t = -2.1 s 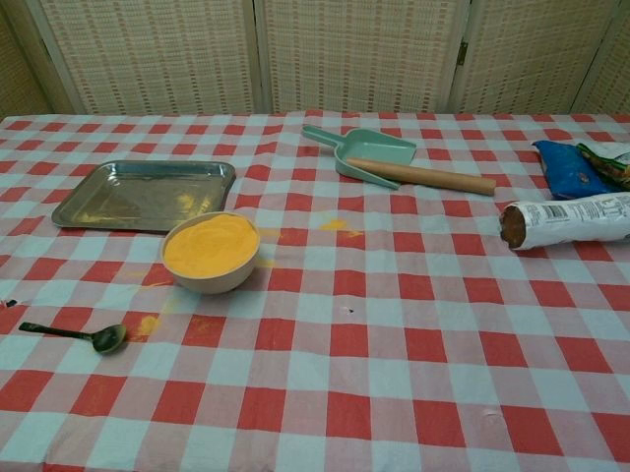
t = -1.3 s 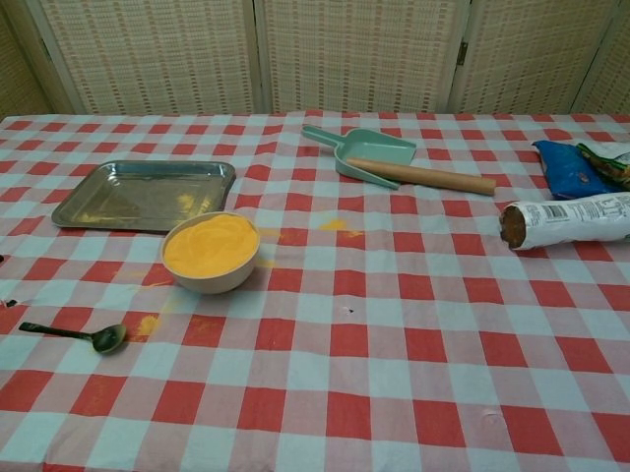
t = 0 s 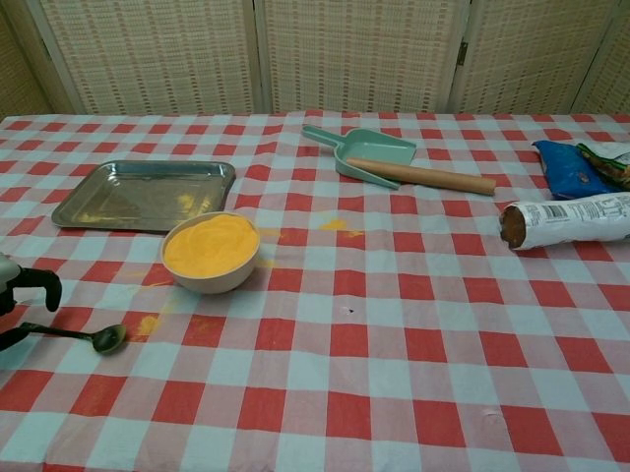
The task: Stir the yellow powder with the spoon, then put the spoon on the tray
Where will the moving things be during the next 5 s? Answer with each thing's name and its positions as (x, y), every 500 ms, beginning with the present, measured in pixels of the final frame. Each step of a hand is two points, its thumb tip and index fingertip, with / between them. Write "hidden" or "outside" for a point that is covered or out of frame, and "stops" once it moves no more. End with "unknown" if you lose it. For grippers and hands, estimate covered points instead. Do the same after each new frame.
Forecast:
dark green spoon: (79, 336) (79, 336) (73, 341) (64, 345) (57, 341) (53, 287) (87, 218) (156, 208) (173, 217) (176, 231) (177, 234)
silver robot hand with black fingers: (27, 330)/(53, 309) (47, 339)/(61, 326) (50, 336)/(56, 330) (45, 337)/(50, 330) (35, 334)/(39, 327) (27, 280)/(29, 273) (62, 214)/(64, 207) (127, 203)/(130, 195) (141, 207)/(144, 199) (147, 220)/(152, 212) (150, 224)/(172, 199)

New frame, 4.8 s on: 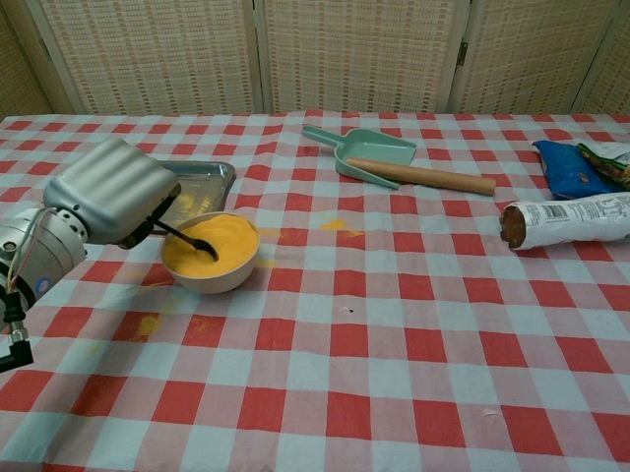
dark green spoon: (178, 234) (174, 235) (174, 235) (173, 235) (173, 235) (173, 235) (173, 235) (173, 236) (171, 236) (168, 234) (171, 217)
silver robot hand with black fingers: (151, 225)/(156, 217) (145, 220)/(186, 175) (119, 204)/(139, 183) (120, 211)/(136, 193) (132, 220)/(148, 203) (135, 220)/(147, 208) (132, 222)/(141, 212) (128, 221)/(134, 215) (126, 219)/(129, 214) (124, 211)/(128, 206) (122, 192)/(127, 186)

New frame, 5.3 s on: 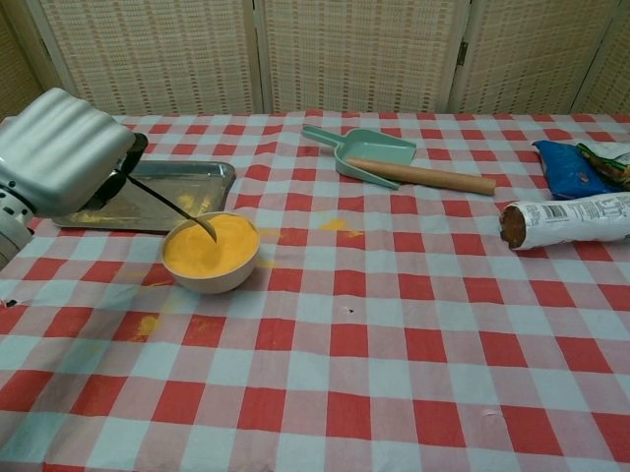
dark green spoon: (173, 206) (189, 199) (187, 215) (177, 218) (176, 208) (187, 213) (175, 226) (156, 218) (166, 231) (185, 219) (175, 210)
silver robot hand with black fingers: (121, 180)/(126, 173) (139, 175)/(144, 167) (139, 192)/(144, 185) (126, 195)/(131, 188) (125, 183)/(131, 176) (141, 190)/(146, 183) (125, 206)/(131, 199) (102, 190)/(108, 183) (123, 202)/(129, 195) (144, 193)/(149, 186) (125, 185)/(130, 178)

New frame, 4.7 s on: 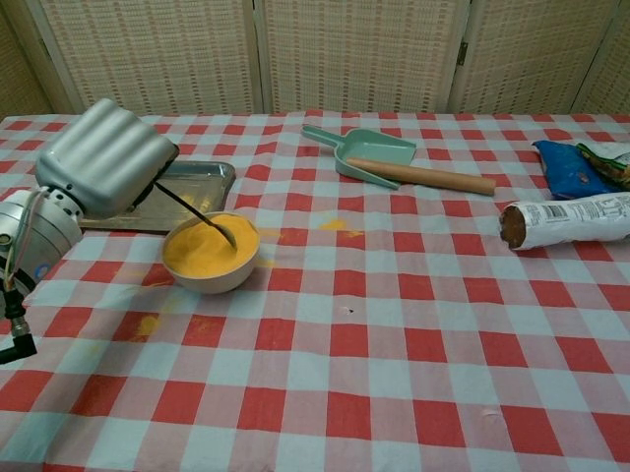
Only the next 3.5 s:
dark green spoon: (194, 210) (169, 213) (174, 226) (189, 214) (179, 196) (149, 149) (147, 167) (161, 203)
silver robot hand with black fingers: (150, 187)/(155, 180) (119, 188)/(125, 181) (133, 201)/(139, 194) (148, 192)/(154, 185) (129, 175)/(134, 168) (98, 136)/(101, 128) (100, 158)/(104, 150) (120, 180)/(139, 133)

